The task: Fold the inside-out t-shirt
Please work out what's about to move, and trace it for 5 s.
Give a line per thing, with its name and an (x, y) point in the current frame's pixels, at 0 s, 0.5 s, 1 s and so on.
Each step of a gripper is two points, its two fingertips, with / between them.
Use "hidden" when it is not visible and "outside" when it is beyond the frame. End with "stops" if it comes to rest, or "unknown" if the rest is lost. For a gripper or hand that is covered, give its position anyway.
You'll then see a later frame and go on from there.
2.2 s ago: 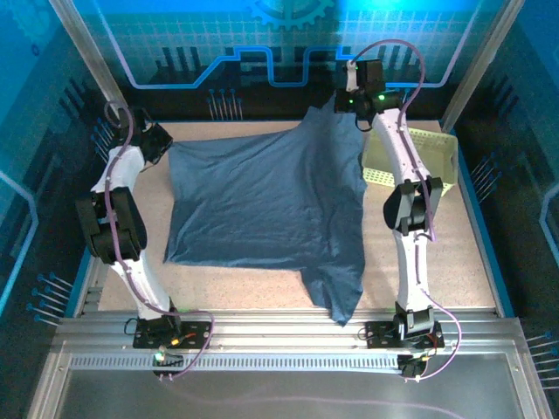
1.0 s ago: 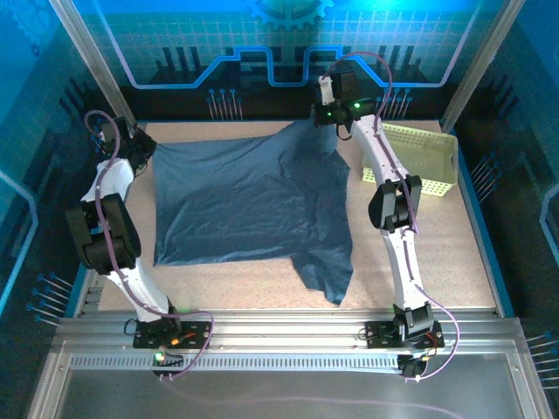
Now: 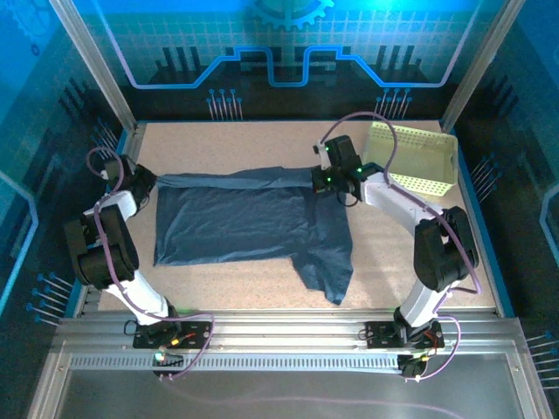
robot's left gripper: (149, 178)/(149, 177) (153, 204)/(156, 195) (168, 159)/(177, 148) (181, 185)/(189, 175) (168, 189)/(173, 177) (174, 176)/(181, 164) (168, 186)/(173, 173) (163, 183)/(170, 168) (173, 195)/(180, 181) (170, 204)/(177, 190) (170, 204)/(177, 190)
robot's right gripper: (316, 176)/(317, 176) (319, 206)/(329, 204) (317, 160)/(334, 160) (318, 169)/(332, 172) (328, 170)/(342, 174) (304, 156)/(318, 158) (320, 164)/(332, 168) (324, 162)/(337, 165) (300, 186)/(314, 186) (289, 190)/(304, 188) (280, 211)/(291, 208)

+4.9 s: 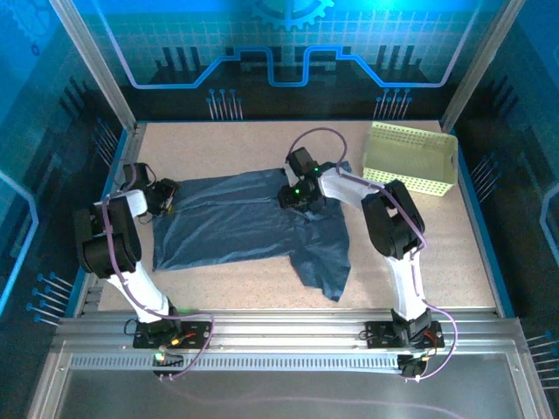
robot's left gripper: (170, 204)/(177, 190) (167, 204)/(174, 190) (164, 199)/(172, 184) (165, 198)/(172, 183) (153, 214)/(166, 190) (161, 273)/(173, 251) (168, 273)/(174, 263) (169, 256)/(171, 251) (169, 242)/(170, 241) stops
robot's right gripper: (283, 203)/(293, 200) (285, 198)/(297, 195) (316, 198)/(328, 199) (325, 192)/(337, 195) (334, 202)/(352, 203) (340, 238)/(359, 240) (338, 240)/(357, 241) (337, 257)/(357, 257) (339, 276)/(359, 276) (342, 296)/(356, 295) (343, 297)/(353, 296)

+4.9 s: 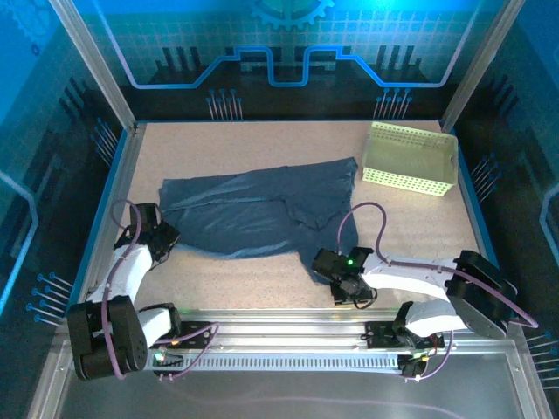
blue t-shirt: (270, 217) (270, 217) (270, 217) (268, 214) (268, 212) (264, 205) (261, 202) stops
robot's left gripper: (171, 240)/(171, 239) (170, 240)/(171, 239) (170, 238)/(170, 237) (171, 249)/(171, 249) (171, 239)/(171, 239) (167, 204)/(167, 204) (167, 198)/(167, 198) (165, 197)/(168, 193) (147, 196)/(161, 181) (189, 204)/(207, 191) (182, 212)/(198, 198)
robot's right gripper: (343, 297)/(355, 296) (343, 295)/(350, 295) (354, 285)/(355, 285) (384, 258)/(384, 258) (372, 214)/(373, 214) (349, 171)/(350, 171) (343, 159)/(343, 159) (338, 159)/(340, 159) (340, 173)/(358, 171) (331, 221)/(348, 220) (341, 223)/(346, 223)

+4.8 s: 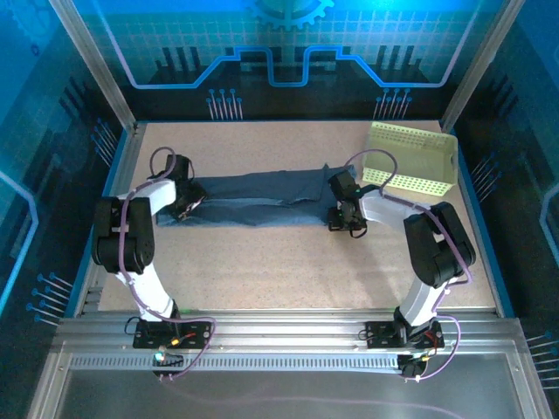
blue t-shirt: (258, 200) (257, 200) (255, 200) (252, 200) (246, 199) (245, 199) (245, 199) (248, 203) (249, 208) stops
robot's left gripper: (185, 213)/(201, 199) (180, 212)/(195, 197) (176, 211)/(192, 196) (175, 211)/(190, 196) (169, 212)/(184, 195) (167, 213)/(183, 196) (179, 196)/(197, 179) (177, 216)/(193, 198) (176, 218)/(195, 199) (189, 217)/(210, 200) (189, 226)/(210, 209)
robot's right gripper: (335, 225)/(347, 225) (352, 219)/(353, 219) (362, 209)/(376, 207) (339, 222)/(358, 220) (352, 207)/(353, 207) (343, 210)/(360, 209) (305, 180)/(321, 180) (318, 200)/(333, 204) (332, 201)/(353, 205) (319, 203)/(341, 205) (319, 208)/(340, 209)

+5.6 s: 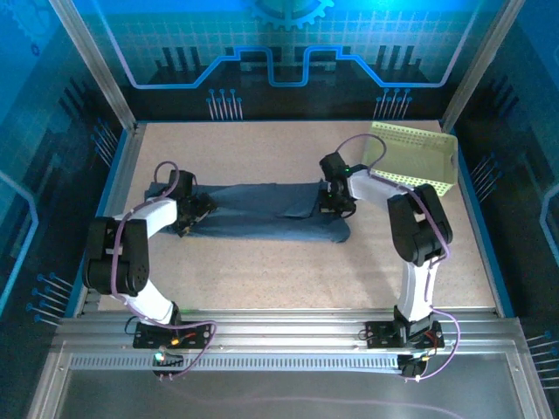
blue t-shirt: (250, 211) (271, 213) (292, 214) (294, 215) (284, 217) (275, 219) (267, 223) (257, 230) stops
robot's left gripper: (188, 226)/(209, 209) (206, 237)/(229, 222) (191, 226)/(216, 211) (209, 236)/(235, 226) (211, 247)/(237, 235) (207, 247)/(225, 236) (209, 250)/(223, 241) (209, 250)/(222, 242) (208, 252)/(224, 241) (185, 252)/(201, 239) (252, 227)/(270, 222)
robot's right gripper: (330, 210)/(331, 210) (367, 200)/(368, 200) (373, 193)/(374, 193) (367, 184)/(368, 183) (354, 169)/(355, 169) (301, 184)/(302, 184) (264, 203)/(265, 202) (233, 215)/(234, 215) (219, 220)/(226, 218) (225, 201)/(240, 197) (277, 198)/(289, 196)

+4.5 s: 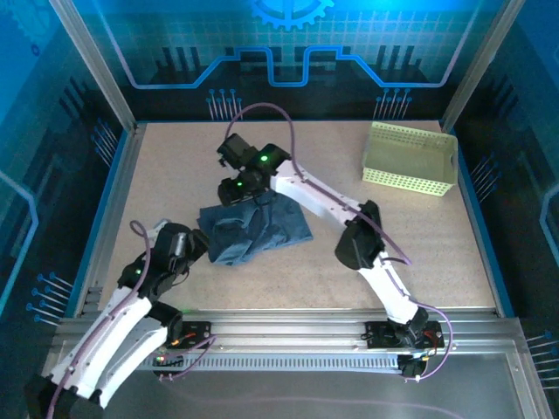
blue t-shirt: (252, 229) (253, 229) (259, 232) (273, 241) (273, 242) (273, 242) (276, 239) (278, 237) (279, 234) (277, 231) (276, 227)
robot's left gripper: (186, 252)/(201, 238) (252, 227)/(270, 222) (232, 224)/(248, 216) (266, 197)/(283, 191) (219, 204)/(241, 195) (221, 224)/(238, 216) (230, 200)/(235, 198) (227, 197)/(240, 193) (238, 199)/(255, 200) (240, 198)/(243, 198) (235, 175)/(237, 175)
robot's right gripper: (227, 201)/(241, 196) (277, 197)/(289, 196) (280, 208)/(287, 208) (291, 263)/(302, 262) (290, 218)/(306, 212) (270, 208)/(284, 199) (288, 183)/(288, 182) (289, 184)/(301, 181) (281, 184)/(294, 179) (286, 182)/(288, 181) (293, 178)/(295, 178)

